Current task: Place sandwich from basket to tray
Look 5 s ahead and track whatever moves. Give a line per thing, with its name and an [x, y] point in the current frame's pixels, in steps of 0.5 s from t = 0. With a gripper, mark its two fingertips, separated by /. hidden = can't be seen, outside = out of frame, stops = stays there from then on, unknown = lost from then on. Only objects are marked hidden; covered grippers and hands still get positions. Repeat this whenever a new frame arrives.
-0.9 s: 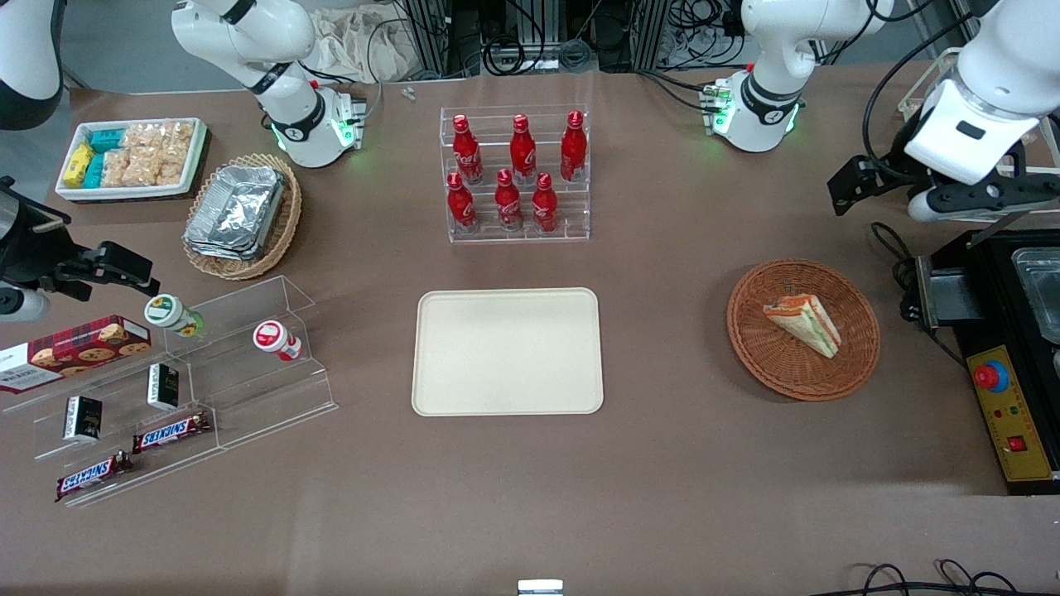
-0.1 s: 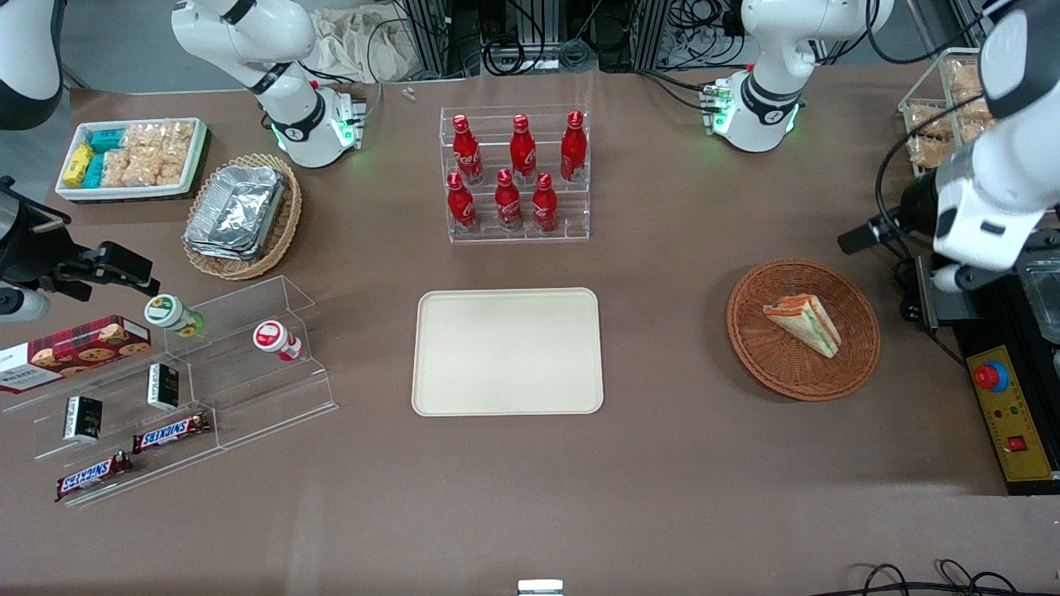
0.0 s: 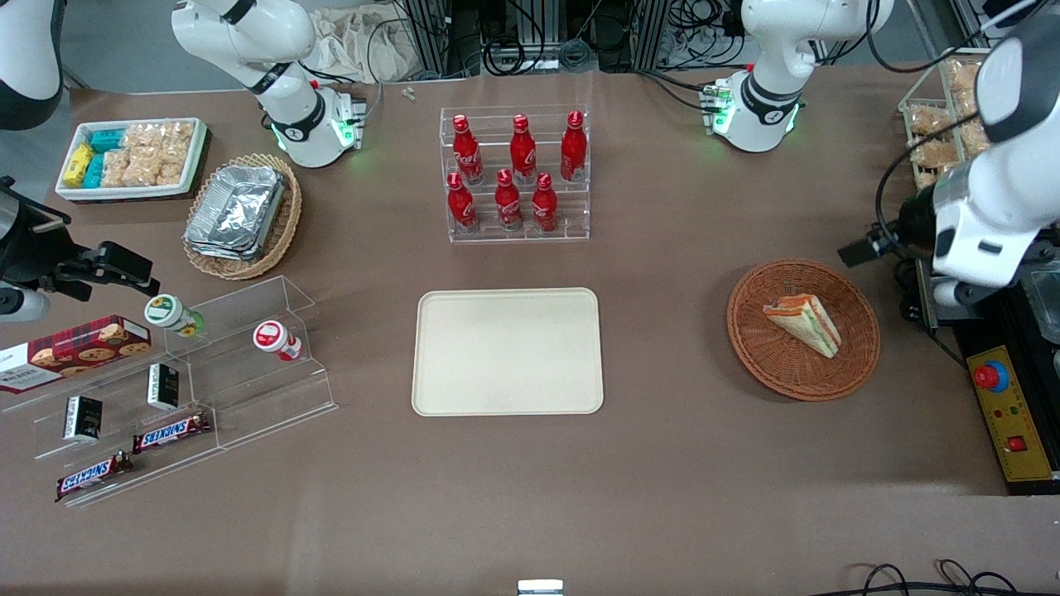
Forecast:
triangular sandwich: [805, 321] [805, 321] [805, 321] [805, 321] [822, 308] [788, 283] [675, 287] [588, 328] [570, 347] stops
gripper: [844, 259]/[896, 231] [827, 317]/[856, 281] [806, 325]/[829, 288] [795, 331]/[814, 300] [816, 314]/[825, 300] [794, 273]/[803, 267] [665, 266]/[676, 264] [565, 317]/[575, 317] [570, 340]/[579, 340] [559, 342]/[587, 342] [555, 358]/[603, 350]

